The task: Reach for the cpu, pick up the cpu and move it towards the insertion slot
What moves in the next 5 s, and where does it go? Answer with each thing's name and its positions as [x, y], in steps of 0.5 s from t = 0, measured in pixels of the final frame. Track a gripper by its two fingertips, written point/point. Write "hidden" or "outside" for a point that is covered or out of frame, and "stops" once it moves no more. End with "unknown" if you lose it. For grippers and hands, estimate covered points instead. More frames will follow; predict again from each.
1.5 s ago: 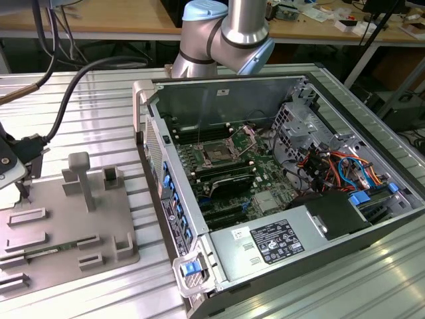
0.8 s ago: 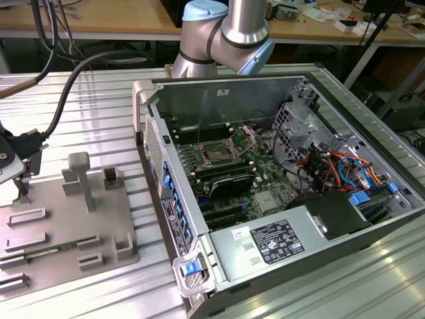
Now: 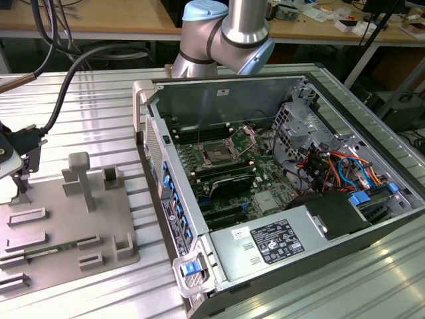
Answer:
square silver CPU chip: [0, 190] [0, 187] [0, 185] [0, 182] [0, 180] [0, 178] [0, 176] [0, 175] [0, 173] stops
gripper: [22, 189]/outside [22, 188]/outside [21, 186]/outside [20, 182]/outside [18, 179]/outside [17, 177]/outside [16, 176]/outside [15, 174]/outside stops

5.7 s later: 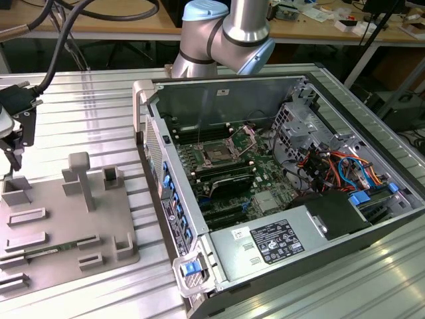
square silver CPU chip: [0, 167] [4, 165] [8, 164] [12, 163] [11, 160] [10, 157] [9, 154] [8, 150] [13, 147] [21, 146] [36, 144]
gripper: [16, 168]/outside [19, 167]/outside [25, 166]/outside [35, 165]/outside [38, 163]/outside [36, 160]/outside [35, 155]/outside [34, 152]/outside [34, 150]/outside [46, 148]/[4, 154] [56, 147]/[15, 152]

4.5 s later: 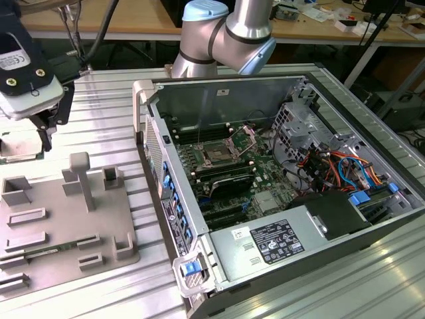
square silver CPU chip: [21, 146] [36, 144] [50, 143] [64, 141] [78, 139] [92, 137] [106, 135] [120, 133] [129, 132] [139, 131] [151, 129]
gripper: [46, 148]/[4, 154] [56, 147]/[15, 152] [70, 145]/[30, 150] [85, 143]/[46, 148] [98, 141]/[61, 146] [112, 139]/[77, 144] [126, 137]/[92, 141] [136, 136]/[103, 140] [144, 135]/[112, 138] [154, 134]/[122, 137] [163, 132]/[133, 135]

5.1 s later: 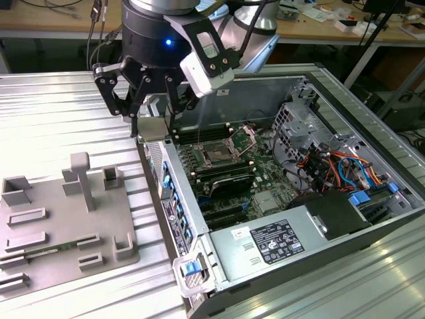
square silver CPU chip: [153, 129] [165, 124] [177, 121] [189, 118] [197, 116] [201, 116] [201, 116] [201, 115] [203, 114] [207, 112] [209, 109]
gripper: [165, 132]/[135, 135] [176, 129]/[147, 132] [186, 124]/[158, 127] [198, 121]/[172, 124] [209, 118]/[184, 120] [210, 118]/[185, 120] [210, 119]/[185, 120] [210, 118]/[185, 120] [212, 117]/[187, 118] [216, 114]/[192, 116] [217, 111]/[193, 113]

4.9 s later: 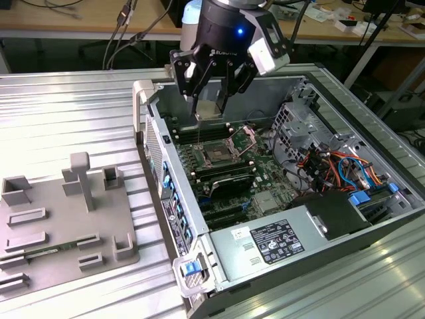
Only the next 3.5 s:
square silver CPU chip: [209, 110] [212, 105] [217, 101] [224, 96] [225, 93] [226, 89] [228, 85] [228, 83]
gripper: [217, 112]/[193, 114] [219, 108]/[196, 109] [225, 104]/[202, 105] [231, 99]/[209, 100] [232, 95]/[211, 95] [233, 91]/[212, 91] [235, 87]/[215, 87] [236, 85]/[216, 86]

